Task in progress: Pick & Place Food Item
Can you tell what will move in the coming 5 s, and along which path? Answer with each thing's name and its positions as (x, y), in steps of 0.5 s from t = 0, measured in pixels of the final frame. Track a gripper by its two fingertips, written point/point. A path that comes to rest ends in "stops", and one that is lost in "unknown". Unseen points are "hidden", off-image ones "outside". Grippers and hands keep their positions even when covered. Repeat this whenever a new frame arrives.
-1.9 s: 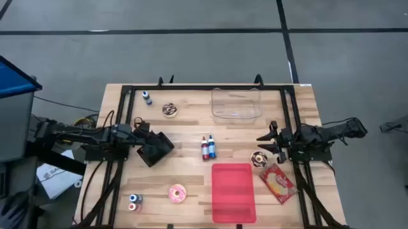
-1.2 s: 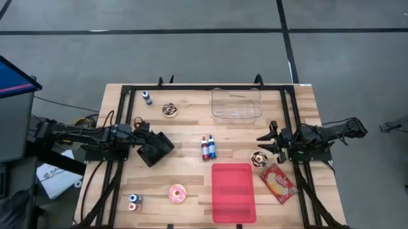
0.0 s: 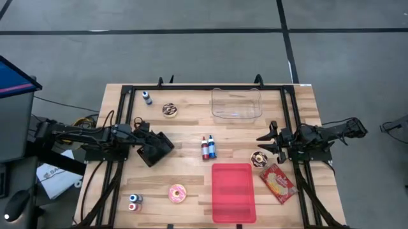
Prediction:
robot's left gripper: (167, 140)/(167, 141) (167, 133)/(166, 134) (151, 108)/(151, 109) (150, 103)/(150, 104) (165, 94)/(166, 95) (151, 101)/(152, 102) (133, 120)/(136, 120) (172, 127)/(174, 129) (170, 118)/(171, 127) (171, 109)/(173, 118) (173, 110)/(174, 119)
robot's right gripper: (257, 145)/(257, 140) (257, 144)/(257, 139) (268, 122)/(266, 121) (276, 105)/(273, 106) (276, 105)/(272, 106) (276, 106)/(273, 107) (283, 103)/(279, 103) (283, 103)/(279, 103) (289, 101)/(284, 101) (294, 98)/(290, 97) (294, 98)/(289, 98)

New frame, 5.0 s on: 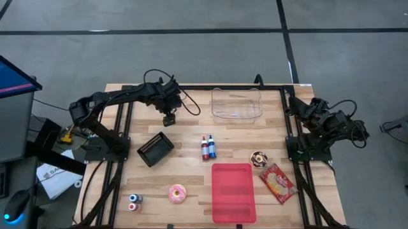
chocolate donut with white stripes: (170, 110) (170, 110) (170, 110) (170, 110) (170, 110) (170, 110) (170, 110) (167, 115) (159, 135) (152, 151) (150, 153)
robot's left gripper: (173, 110)/(174, 119) (170, 112)/(171, 121) (172, 110)/(173, 119) (170, 109)/(171, 117) (170, 110)/(172, 118) (171, 111)/(172, 118) (172, 112)/(173, 117) (170, 116)/(170, 121) (158, 136)/(156, 141) (150, 151)/(147, 156) (146, 153)/(143, 158)

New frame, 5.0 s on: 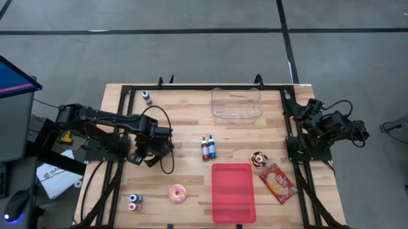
robot's left gripper: (146, 153)/(143, 158) (147, 153)/(144, 158) (147, 155)/(144, 159) (146, 155)/(143, 159) (145, 155)/(142, 159) (145, 154)/(141, 160) (153, 152)/(149, 158) (158, 176)/(153, 182) (170, 195)/(166, 203) (177, 199)/(174, 208) (177, 195)/(174, 205)
robot's right gripper: (287, 100)/(284, 99) (287, 100)/(283, 100) (286, 101)/(282, 100) (285, 101)/(282, 100) (284, 102)/(281, 101) (284, 102)/(281, 101) (284, 102)/(281, 101) (285, 101)/(282, 101) (285, 103)/(281, 102) (290, 108)/(285, 107) (292, 108)/(287, 107)

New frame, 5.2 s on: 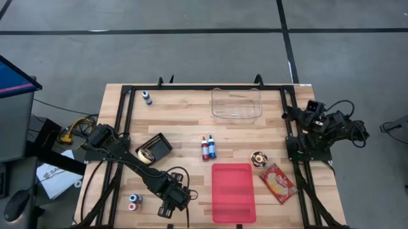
robot's left gripper: (177, 195)/(174, 205) (178, 197)/(176, 206) (178, 196)/(176, 205) (177, 194)/(175, 204) (176, 195)/(175, 203) (178, 195)/(177, 201) (169, 165)/(168, 171) (154, 151)/(152, 157) (155, 149)/(153, 153) (149, 149)/(147, 153) (150, 151)/(148, 156)
robot's right gripper: (292, 109)/(287, 107) (291, 110)/(286, 108) (287, 111)/(282, 110) stops

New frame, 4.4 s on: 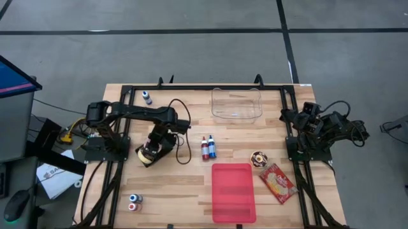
robot's left gripper: (151, 148)/(149, 152) (149, 151)/(147, 155) (151, 152)/(149, 157) (149, 151)/(147, 157) (151, 149)/(149, 156) (163, 148)/(162, 155) (199, 139)/(200, 147) (190, 116)/(193, 125) stops
robot's right gripper: (286, 112)/(281, 111) (284, 113)/(280, 111) (284, 113)/(280, 111) (283, 114)/(279, 112) (283, 114)/(278, 112) (282, 112)/(278, 111) (260, 126)/(259, 125) (262, 148)/(265, 145) (261, 149)/(268, 143) (261, 158)/(268, 150) (260, 160)/(267, 153)

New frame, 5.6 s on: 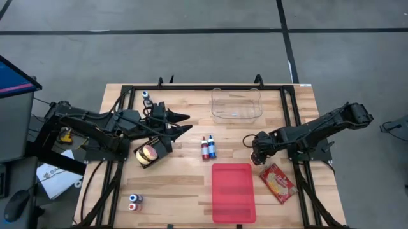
chocolate donut with sprinkles: (259, 157) (247, 144) (235, 131) (224, 118) (217, 116) (215, 111) (211, 105) (207, 99) stops
robot's left gripper: (190, 117)/(193, 126) (190, 117)/(193, 126) (192, 121)/(195, 129) (204, 117)/(209, 123) (202, 112)/(206, 117) (198, 104)/(204, 111) (197, 100)/(203, 108) (200, 93)/(206, 101) stops
robot's right gripper: (258, 157)/(265, 152) (257, 156)/(261, 153) (243, 143)/(246, 142) (225, 117)/(228, 115) (219, 116)/(222, 113) (217, 112)/(220, 109) (212, 101)/(215, 99) (210, 99)/(213, 97) stops

